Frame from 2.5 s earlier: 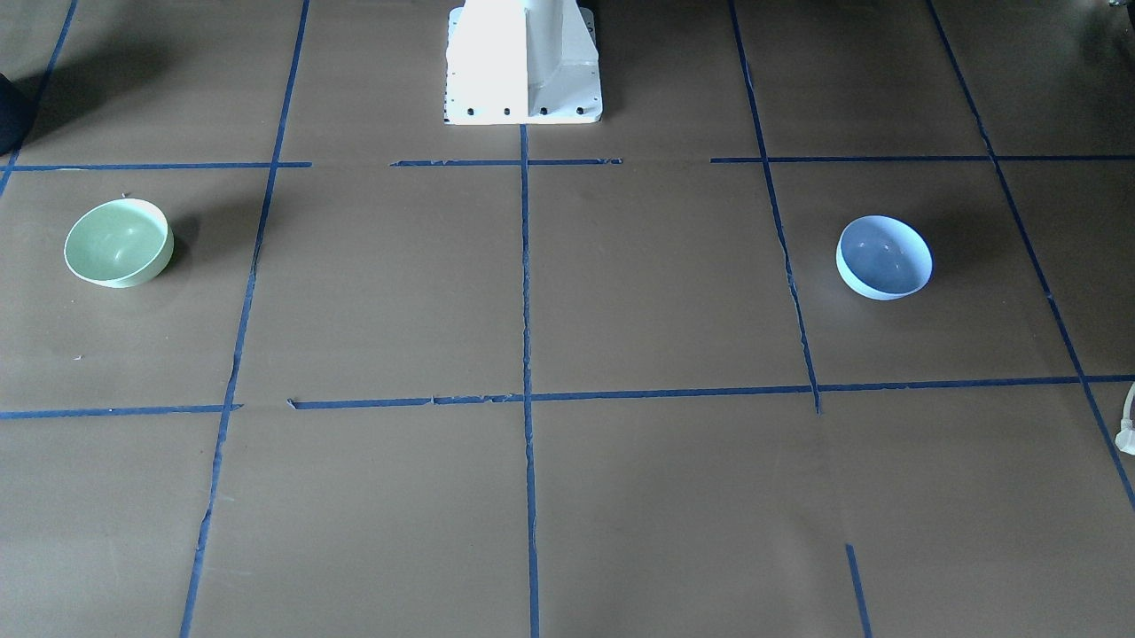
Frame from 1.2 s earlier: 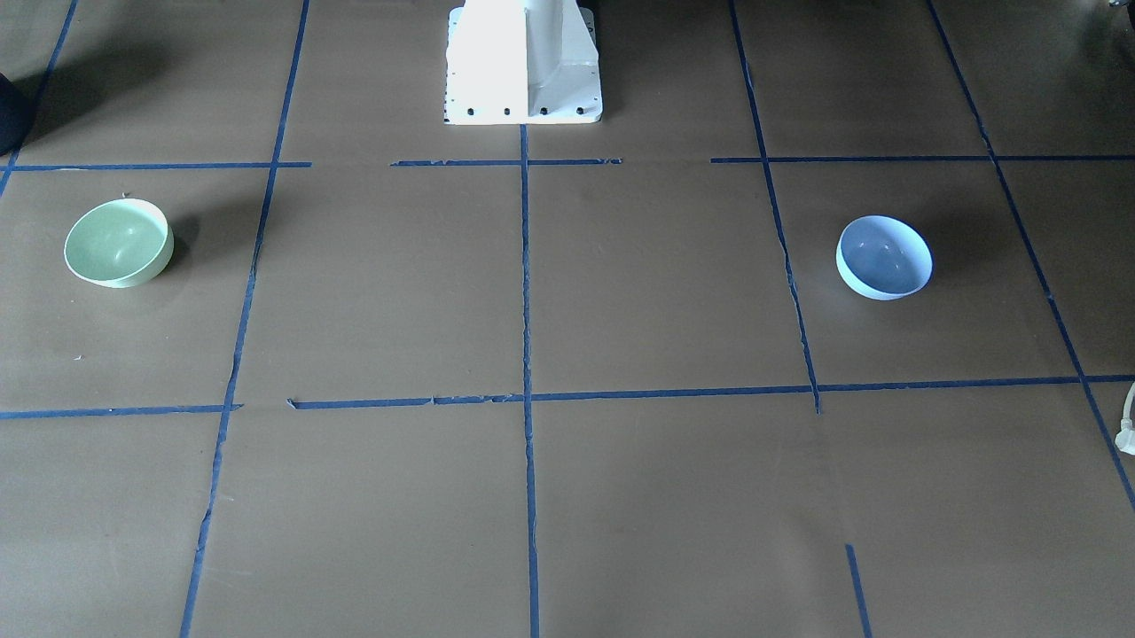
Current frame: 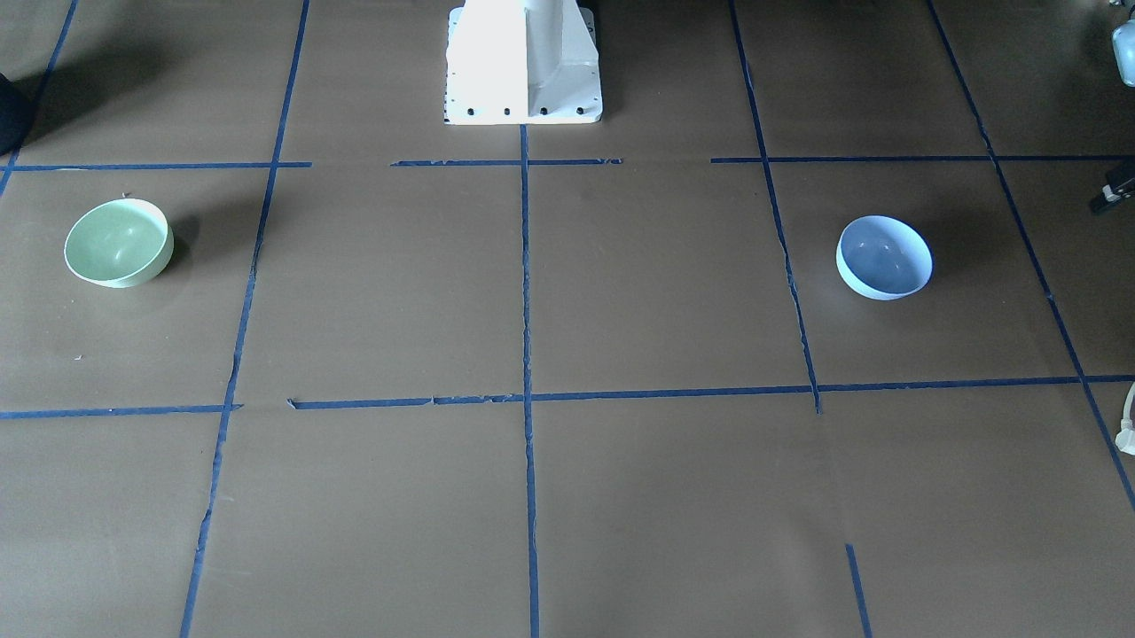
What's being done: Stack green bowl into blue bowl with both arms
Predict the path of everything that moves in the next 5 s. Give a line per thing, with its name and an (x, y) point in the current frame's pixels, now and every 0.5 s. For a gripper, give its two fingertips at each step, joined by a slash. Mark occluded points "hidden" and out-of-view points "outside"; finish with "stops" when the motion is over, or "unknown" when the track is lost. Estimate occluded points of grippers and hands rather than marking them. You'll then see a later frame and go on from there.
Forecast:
blue bowl: (883, 257) (883, 257) (883, 257) (819, 261) (690, 268) (605, 272) (555, 275) (521, 277) stops
robot's left gripper: outside/(1089, 213) (999, 234)/(951, 229) (937, 249)/(890, 247) (900, 264)/(879, 262) (760, 281)/(757, 281) (592, 273)/(590, 273) (564, 279)/(562, 279) (556, 281)/(550, 281) (566, 289)/(521, 285) (579, 287)/(517, 282) (587, 285)/(524, 277)
robot's right gripper: outside outside outside outside (5, 245)/outside (23, 239)/outside (35, 230)/outside (54, 230)/outside (90, 249)/(34, 267) (122, 264)/(80, 278) (121, 267)/(117, 269)

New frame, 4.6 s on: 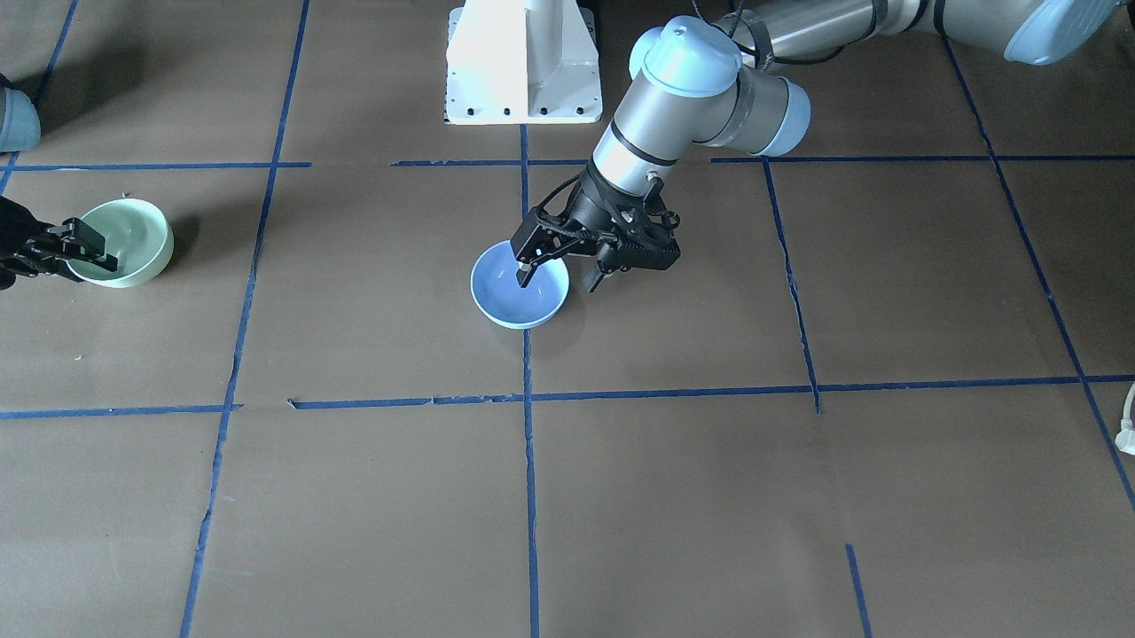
green bowl: (119, 243) (144, 238) (274, 238) (416, 240) (503, 241) (518, 251) (518, 263) (518, 276) stops
robot's left gripper: (580, 288)/(518, 282) (595, 283)/(532, 274) (651, 270)/(586, 253) (672, 272)/(610, 257) (683, 275)/(623, 260) (682, 275)/(622, 260) (682, 276)/(622, 261) (723, 280)/(666, 269) (910, 283)/(852, 266) (1122, 275)/(1065, 251) outside
robot's right gripper: (124, 266)/(89, 277) (125, 265)/(121, 266) (242, 260)/(238, 261) (441, 256)/(437, 257) (487, 253)/(483, 254) (489, 266)/(485, 266) (508, 270)/(478, 271) (358, 248)/(313, 246) (73, 292)/(28, 294) outside outside

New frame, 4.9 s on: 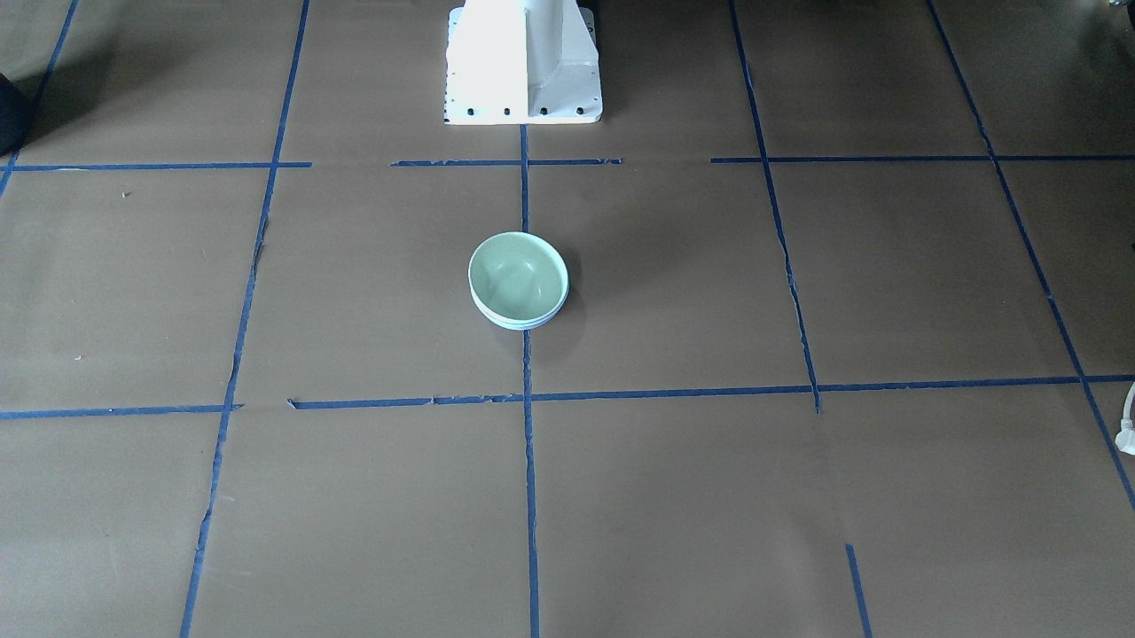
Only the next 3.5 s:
robot's left gripper: outside/(1133, 256) outside outside outside outside outside outside outside

